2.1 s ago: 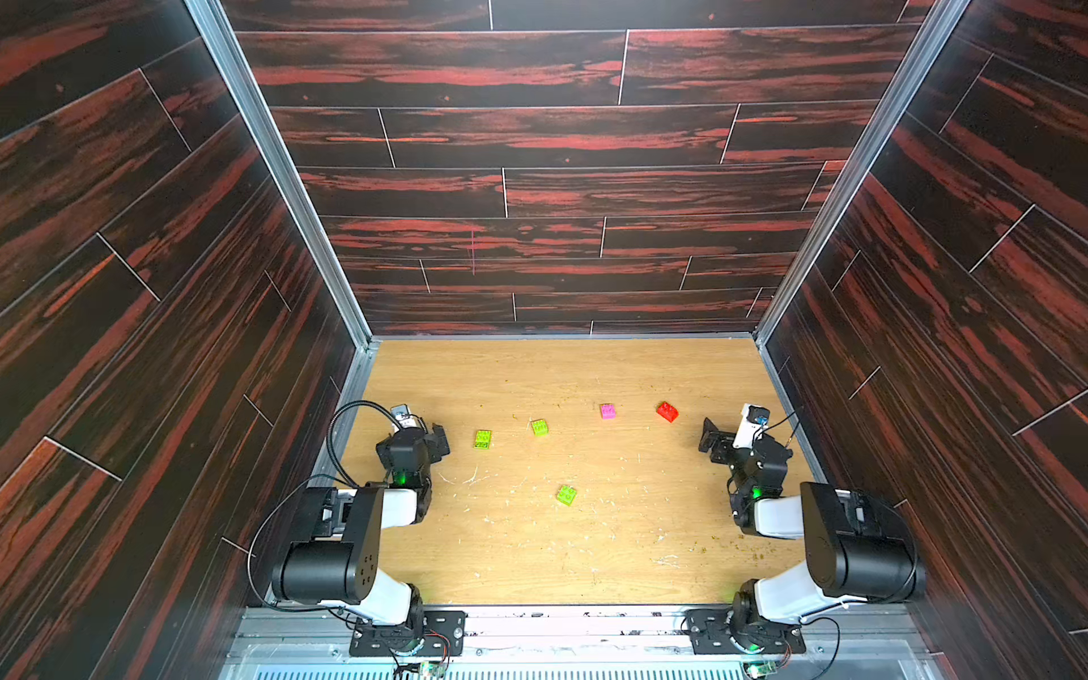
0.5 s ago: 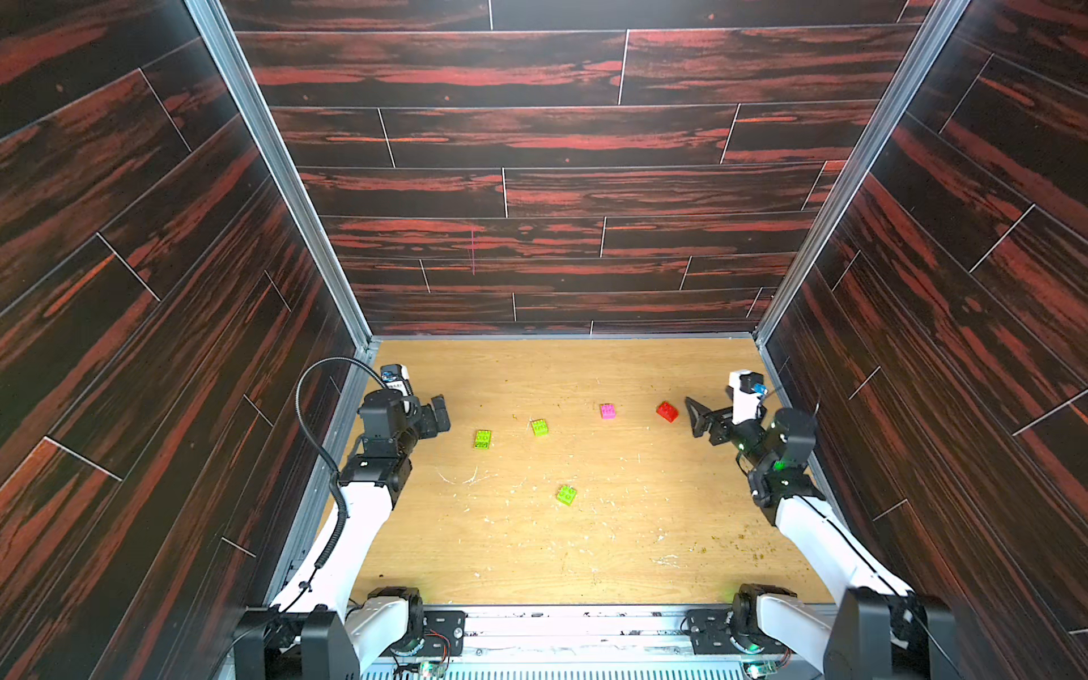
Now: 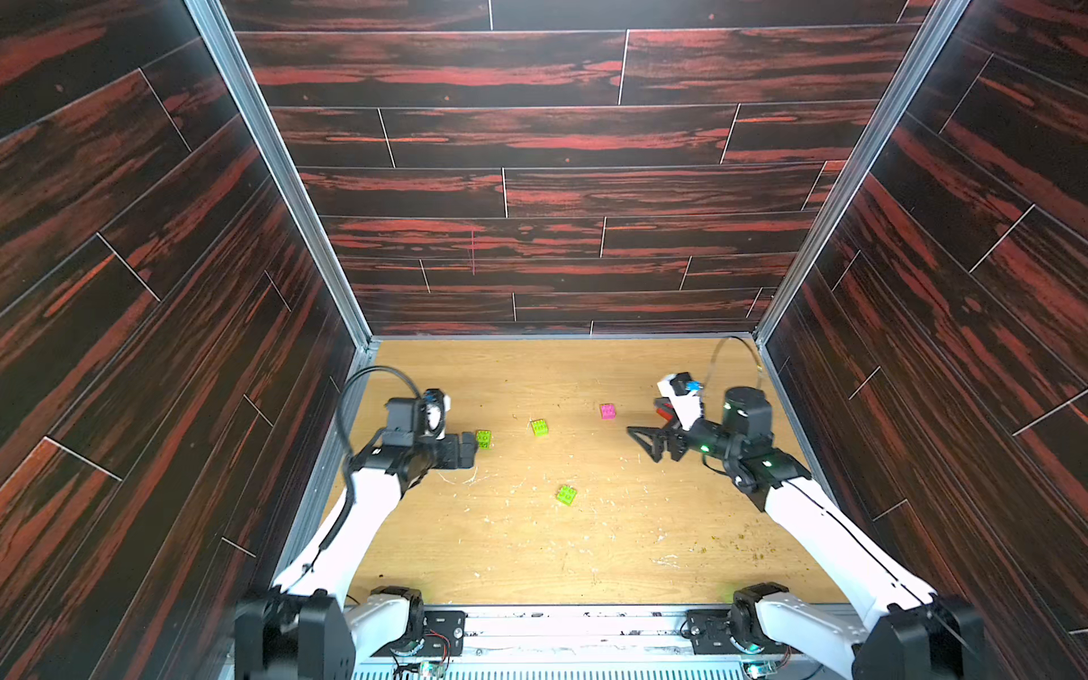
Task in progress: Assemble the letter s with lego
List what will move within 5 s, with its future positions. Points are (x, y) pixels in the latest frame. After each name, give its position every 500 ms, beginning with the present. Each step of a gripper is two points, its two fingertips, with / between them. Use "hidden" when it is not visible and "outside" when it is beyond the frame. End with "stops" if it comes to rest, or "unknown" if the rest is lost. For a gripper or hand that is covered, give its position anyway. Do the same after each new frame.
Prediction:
lime green lego brick: (483, 439) hidden hidden hidden hidden hidden hidden hidden (558, 464) stops
robot's left gripper: (436, 444)/(475, 445) (461, 444)/(491, 443) (472, 439)/(492, 439) (476, 440)/(488, 441) (498, 449)/(505, 458) (547, 454)/(549, 465) (559, 460)/(560, 472) (559, 450)/(561, 471) (541, 405)/(549, 427) (533, 414)/(541, 435) (537, 421)/(543, 436)
robot's right gripper: (629, 428)/(656, 402) (601, 443)/(621, 412) (599, 442)/(619, 412) (600, 441)/(619, 410) (618, 435)/(640, 408) (626, 434)/(649, 408) (631, 439)/(654, 414) stops

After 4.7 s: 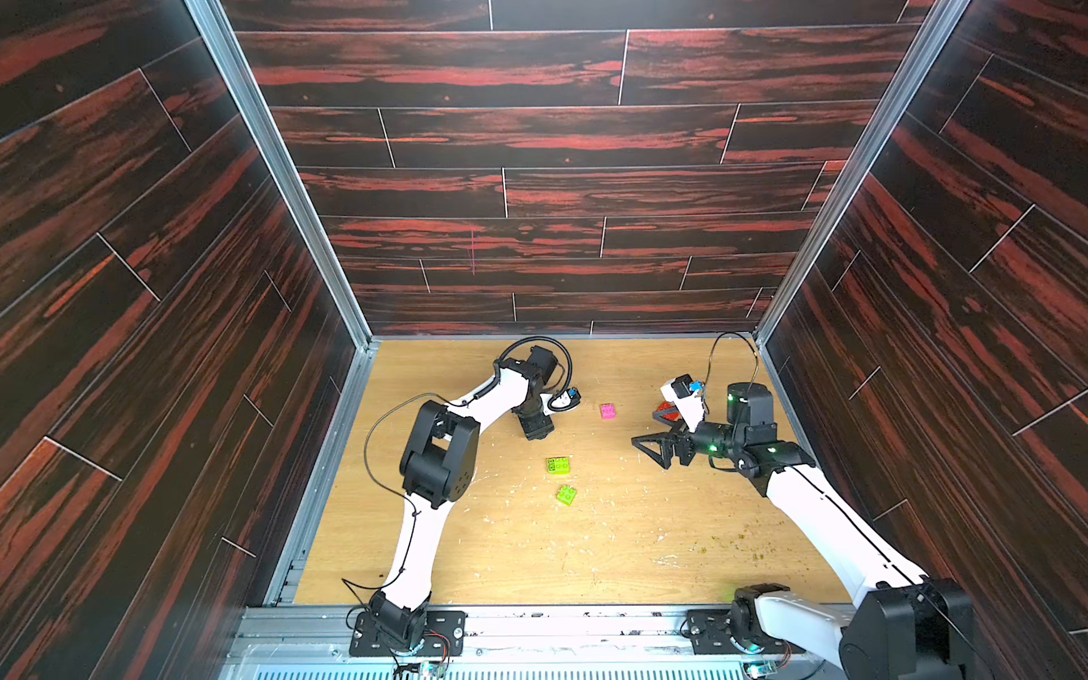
robot's left gripper: (534, 417)/(542, 437) (540, 422)/(544, 432) (543, 426)/(546, 436) (567, 446)/(568, 458) (569, 456)/(569, 467) stops

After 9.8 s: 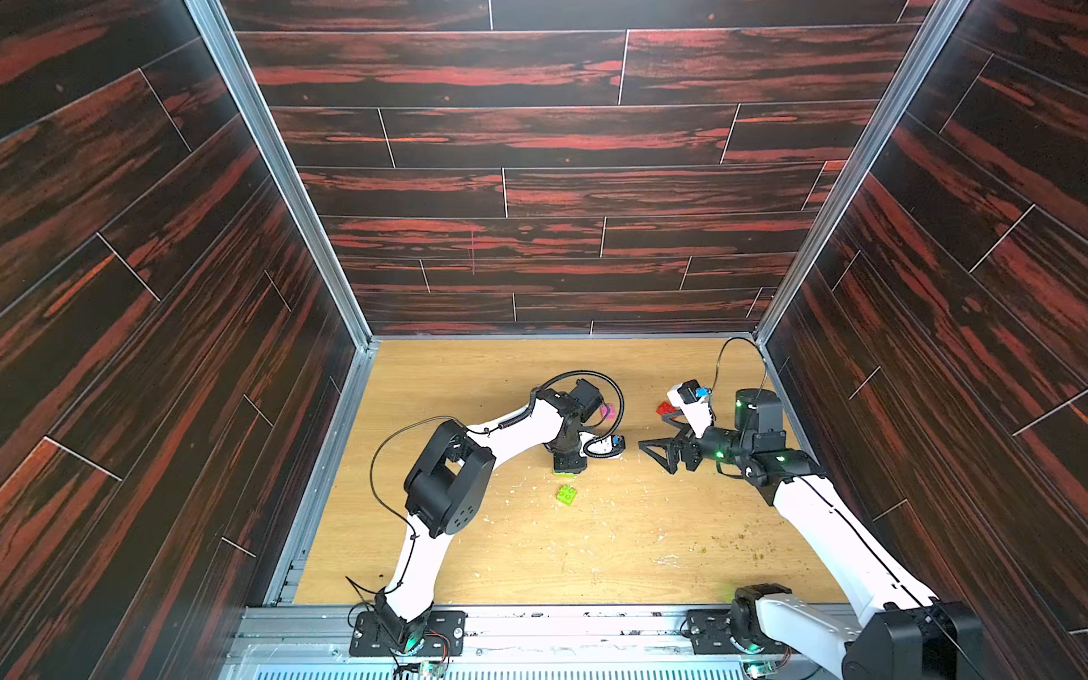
lime green lego brick: (566, 495) (566, 495) (566, 495) (566, 495) (565, 495) (563, 495) hidden hidden (561, 466) stops
robot's left gripper: (577, 460)/(578, 472) (576, 461)/(576, 480) (569, 453)/(569, 478) (564, 480)/(561, 505) (570, 483)/(566, 506) (570, 486)/(567, 506) (569, 492)/(567, 505) (575, 460)/(575, 473) (567, 459)/(568, 471) stops

